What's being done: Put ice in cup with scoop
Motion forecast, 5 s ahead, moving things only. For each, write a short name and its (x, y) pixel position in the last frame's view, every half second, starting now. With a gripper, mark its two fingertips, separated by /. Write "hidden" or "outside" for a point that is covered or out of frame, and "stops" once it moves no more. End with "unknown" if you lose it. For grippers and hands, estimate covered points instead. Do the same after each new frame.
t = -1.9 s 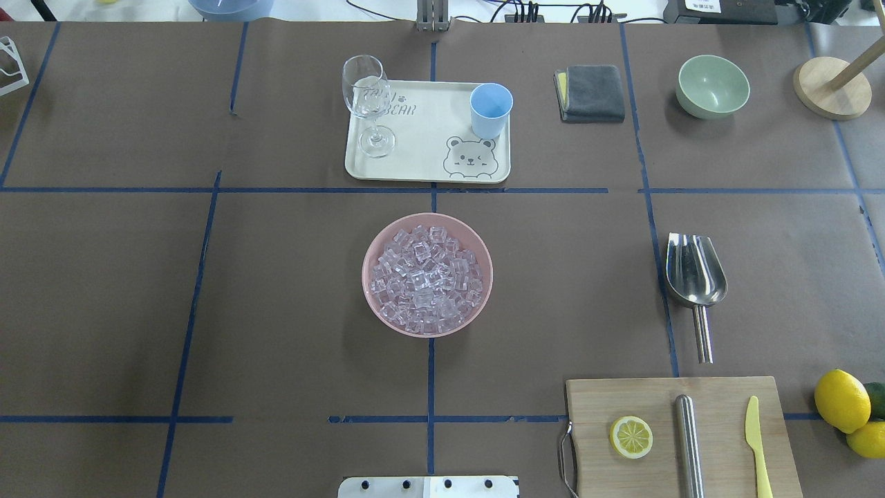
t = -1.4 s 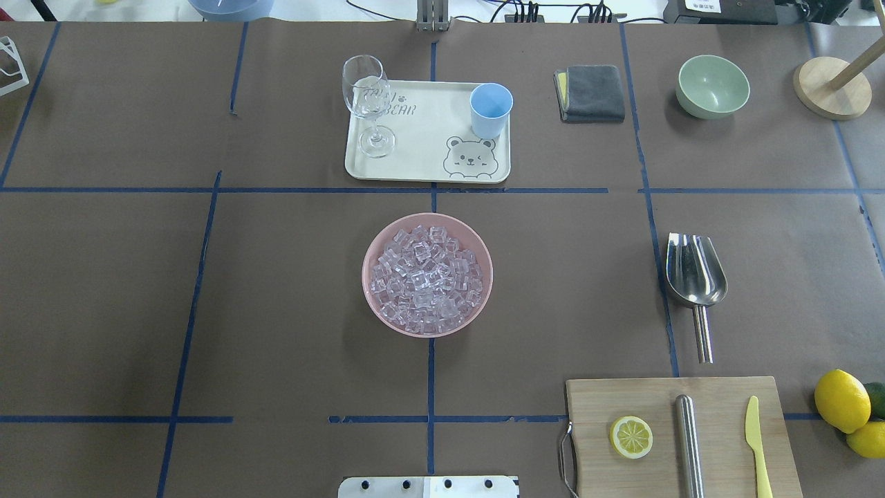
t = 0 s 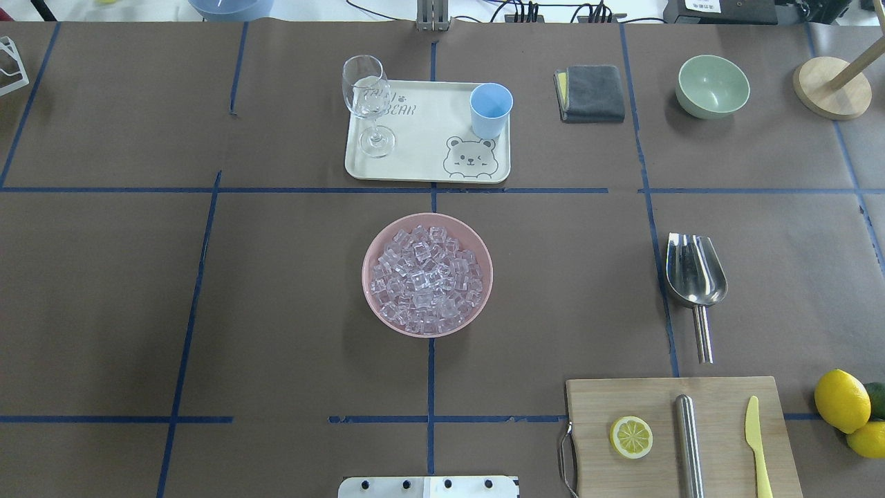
robot's left gripper: outside outside outside/(33, 126) (153, 129)/(172, 170) (252, 192)/(256, 238) (321, 226)/(323, 274) (351, 246)/(353, 295) (358, 248)/(360, 297) stops
robot's right gripper: outside outside outside outside (868, 185)/outside (821, 188)/(874, 180) (770, 205)/(826, 201) (731, 251)/(787, 256) (697, 302)/(752, 309) (675, 336)/(722, 340) (677, 350)/(713, 352)

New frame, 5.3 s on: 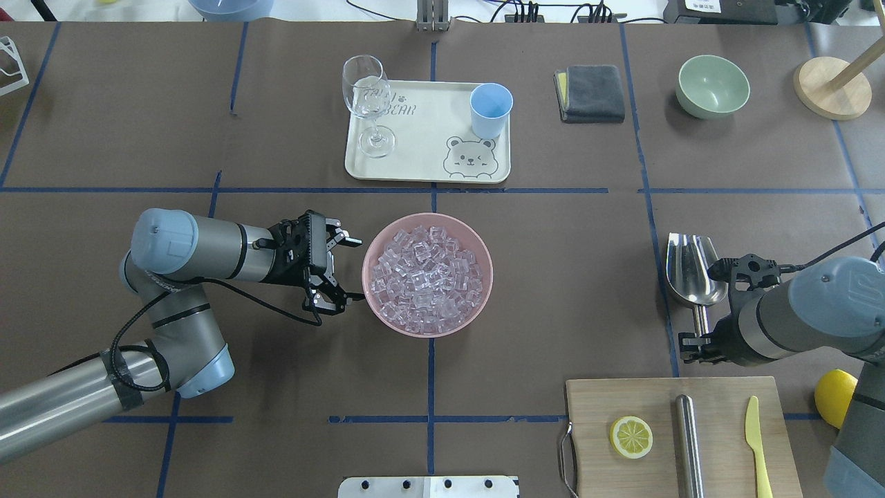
metal scoop: (696, 285) (691, 281) (696, 268) (678, 256) (643, 245) (600, 236) (553, 237) (519, 248) (499, 264) (482, 281) hidden
robot's right gripper: (682, 356)/(709, 357) (690, 355)/(703, 356) (693, 341)/(707, 342) (695, 334)/(708, 332) (670, 321)/(682, 315) (650, 308)/(660, 299) (622, 301)/(630, 290) (596, 305)/(604, 291) (575, 315)/(584, 301) (561, 321)/(570, 307) (542, 327)/(551, 313)

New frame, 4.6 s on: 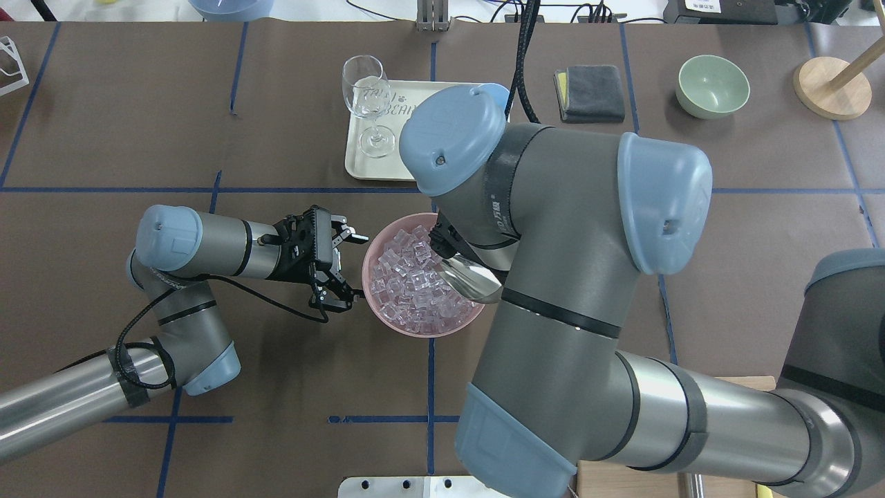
metal scoop: (480, 284) hidden hidden hidden hidden hidden hidden (442, 288) (450, 282) (458, 256) (474, 202)
robot's right gripper: (561, 322)/(570, 308) (539, 327)/(548, 313) (544, 332)/(553, 316) (546, 337)/(555, 322) (536, 335)/(544, 320) (516, 330)/(523, 315) (516, 326)/(522, 313) (520, 326)/(527, 313) (535, 328)/(540, 315) (543, 305)/(549, 293) (550, 274)/(560, 263)

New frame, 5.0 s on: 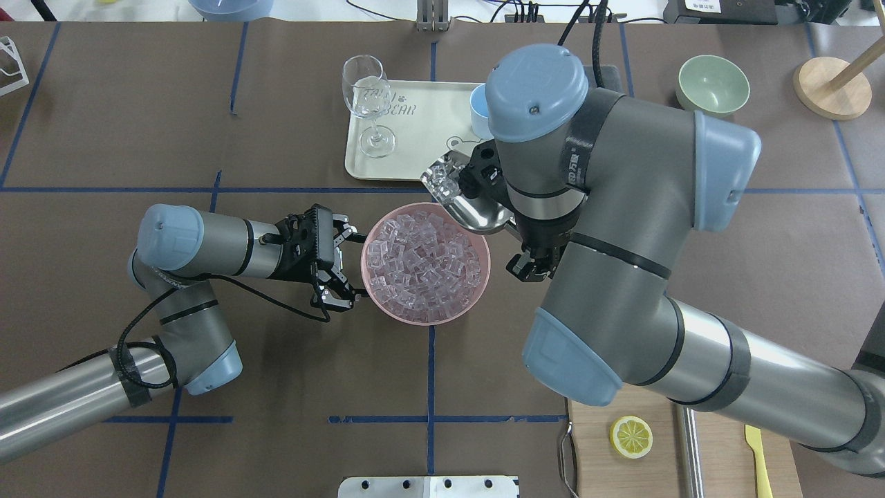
metal scoop: (473, 203) (508, 152) (536, 124) (545, 111) (547, 104) (549, 100) hidden hidden hidden hidden hidden
robot's right gripper: (550, 275)/(560, 264) (563, 244)/(577, 236) (580, 213)/(594, 207) (588, 186)/(601, 179) (592, 175)/(604, 167) (607, 170)/(618, 161) (618, 154)/(628, 143) (635, 136)/(645, 124) (638, 115)/(648, 104) (650, 111)/(658, 99) (649, 111)/(657, 99)

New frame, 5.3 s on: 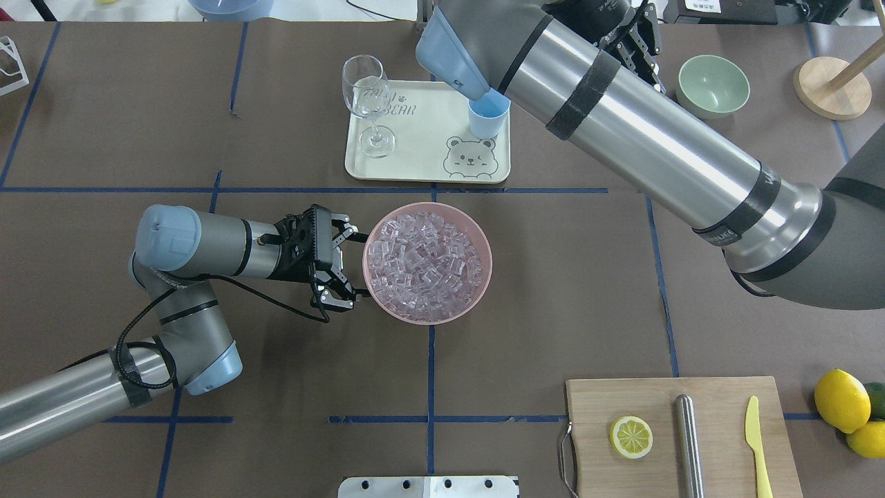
metal scoop: hidden hidden (572, 61) (648, 99) (714, 139) (708, 191) (702, 244) (697, 273) (696, 277) stops
robot's right gripper: (649, 111)/(657, 98) (648, 111)/(656, 99) (641, 109)/(653, 98) (676, 154)/(691, 147) (751, 234)/(768, 230) (745, 288)/(760, 285) (714, 335)/(727, 334) (707, 355)/(720, 354) (703, 361)/(717, 360) (680, 339)/(728, 335) (702, 258)/(758, 249)

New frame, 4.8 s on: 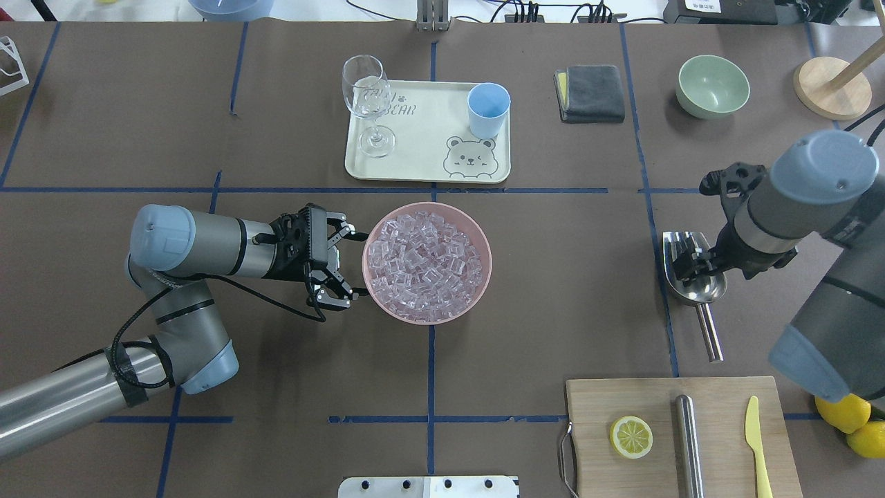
robot's left gripper: (366, 241)/(369, 291) (354, 231)/(357, 281) (287, 193)/(293, 240) (159, 132)/(169, 179) outside/(11, 125) outside outside outside outside stops
robot's right gripper: (685, 283)/(741, 277) (776, 216)/(832, 202) outside outside outside stops

